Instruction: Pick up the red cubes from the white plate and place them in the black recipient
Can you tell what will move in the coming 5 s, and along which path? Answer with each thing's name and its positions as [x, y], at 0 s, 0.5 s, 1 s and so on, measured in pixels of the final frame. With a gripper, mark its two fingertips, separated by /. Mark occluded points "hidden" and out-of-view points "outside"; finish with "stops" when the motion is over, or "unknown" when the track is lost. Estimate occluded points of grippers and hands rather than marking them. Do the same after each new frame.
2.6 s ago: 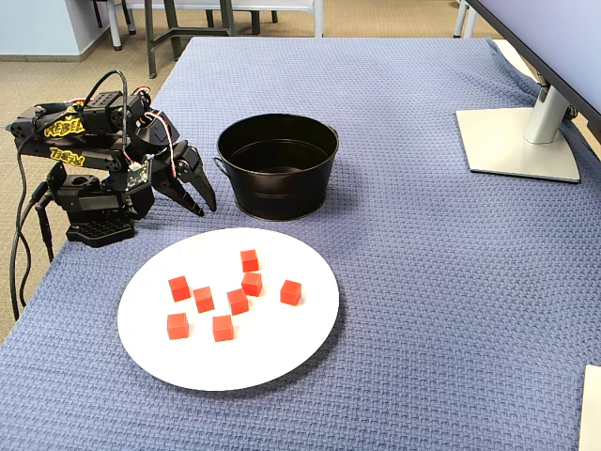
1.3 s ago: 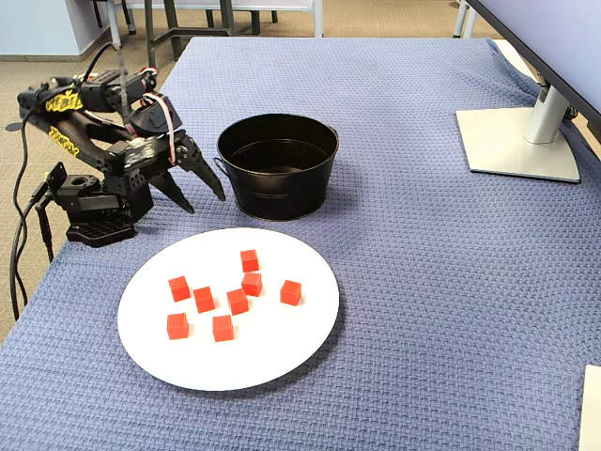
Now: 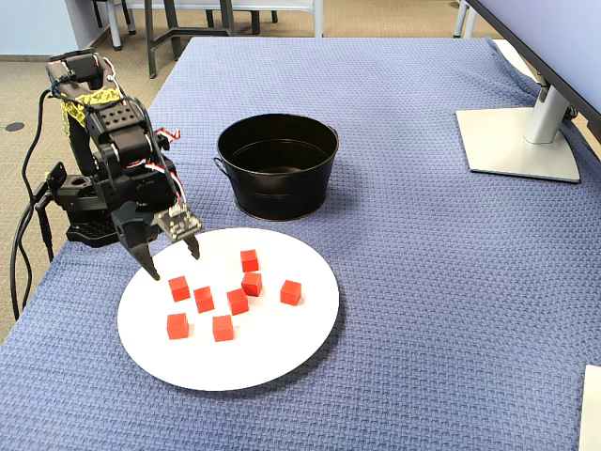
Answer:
red cube: [179, 288] [179, 288] [179, 288] [210, 228] [240, 168] [259, 138] [260, 152] [262, 167] stops
red cube: [249, 260] [249, 260] [249, 260] [249, 260] [249, 260] [249, 260] [249, 260] [249, 260] [247, 261] [244, 262] [249, 216]
gripper: [162, 284]/[188, 272] [170, 301]/[195, 292] [169, 302]/[179, 298] [188, 265]/[191, 264] [251, 145]/[254, 143] [258, 148]/[284, 133] [228, 262]/[262, 253] [228, 273]/[254, 268] [236, 275]/[256, 271] [237, 272]/[245, 270] [243, 228]/[247, 227]

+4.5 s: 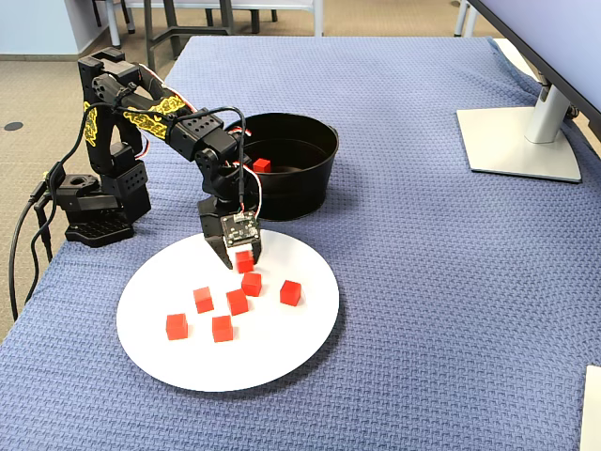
red cube: [244, 262] [249, 216] [270, 134] [295, 168] stops
red cube: [291, 292] [291, 292] [291, 292] [291, 292] [291, 292] [291, 292] [291, 292] [291, 292] [288, 291] [285, 255] [285, 207]
gripper: [237, 272]/[245, 270] [243, 228]/[247, 227] [272, 140]/[275, 138] [264, 173]/[289, 160] [252, 273]/[274, 271] [273, 277]/[297, 279] [282, 279]/[303, 282] [286, 289]/[303, 291] [285, 294]/[288, 295] [277, 274]/[281, 274] [283, 170]/[286, 169]

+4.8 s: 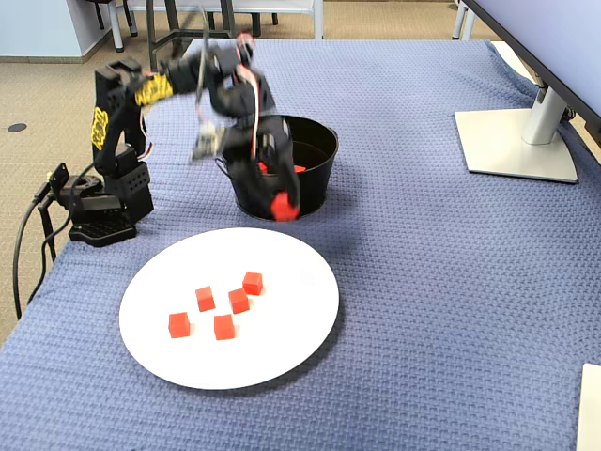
red cube: [252, 284] [252, 284] [252, 284] [252, 284] [252, 284] [252, 284] [252, 284] [252, 280] [253, 264] [278, 189] [293, 151]
gripper: [281, 213]/[285, 213] [275, 131]/[278, 130] [274, 154]/[299, 143] [246, 239]/[272, 235] [222, 281]/[246, 280] [229, 294]/[250, 295] [233, 290]/[254, 291] [242, 290]/[256, 290] [245, 285]/[249, 285] [283, 188]/[286, 187] [282, 129]/[293, 120]

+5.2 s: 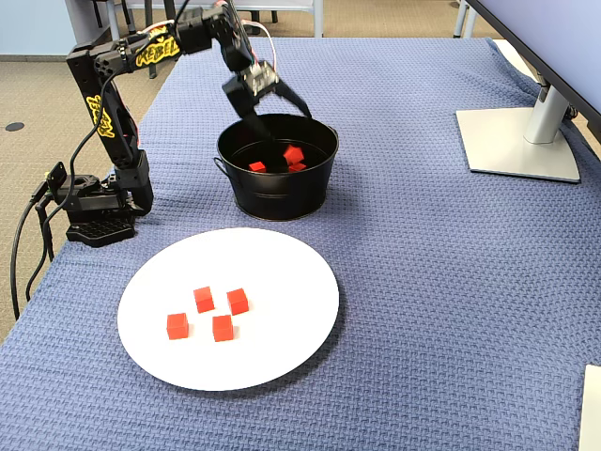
red cube: [293, 155] [287, 160] [281, 164] stops
red cube: [238, 302] [238, 302] [238, 302] [238, 302] [238, 302] [241, 279] [248, 236] [267, 147] [275, 169] stops
gripper: [281, 148]/[306, 134] [235, 253]/[263, 247] [218, 302]/[245, 294] [231, 306]/[254, 297] [233, 309]/[251, 301] [234, 311]/[238, 310] [245, 241]/[249, 240] [263, 140]/[266, 138] [259, 174]/[289, 159] [208, 281]/[238, 275] [209, 319]/[238, 310]

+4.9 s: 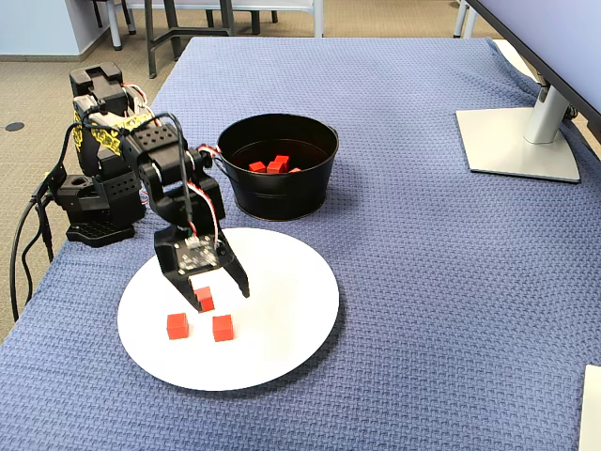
red cube: [223, 328] [223, 328] [222, 331] [224, 331] [224, 331] [225, 325] [230, 302] hidden hidden hidden hidden
gripper: [206, 315]/[235, 307] [218, 328]/[246, 317] [218, 333]/[246, 323] [213, 327]/[242, 317] [214, 336]/[240, 328] [216, 339]/[220, 338] [236, 279]/[240, 279] [272, 155]/[275, 153] [266, 147]/[292, 128] [211, 273]/[246, 260] [187, 320]/[220, 308]

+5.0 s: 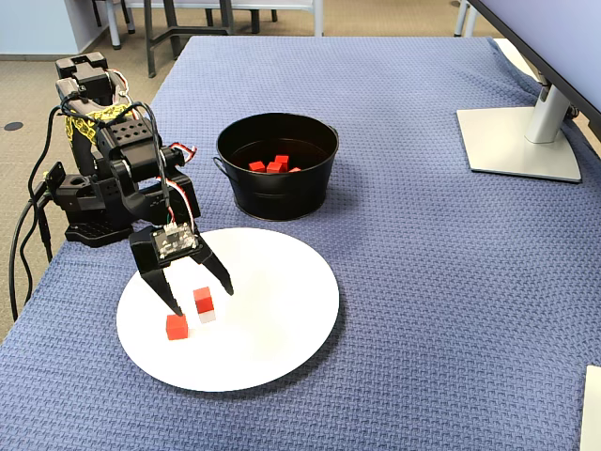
red cube: [204, 300] [204, 300] [204, 300] [202, 300] [218, 263] [246, 201] [274, 139] hidden hidden hidden hidden
gripper: [187, 320]/[220, 308] [191, 314]/[220, 305] [190, 308]/[218, 300] [193, 312]/[212, 306] [194, 310]/[198, 309] [235, 234]/[239, 233] [272, 144]/[276, 142] [253, 192]/[290, 172] [179, 296]/[224, 281] [168, 320]/[207, 310] [165, 329]/[197, 325]

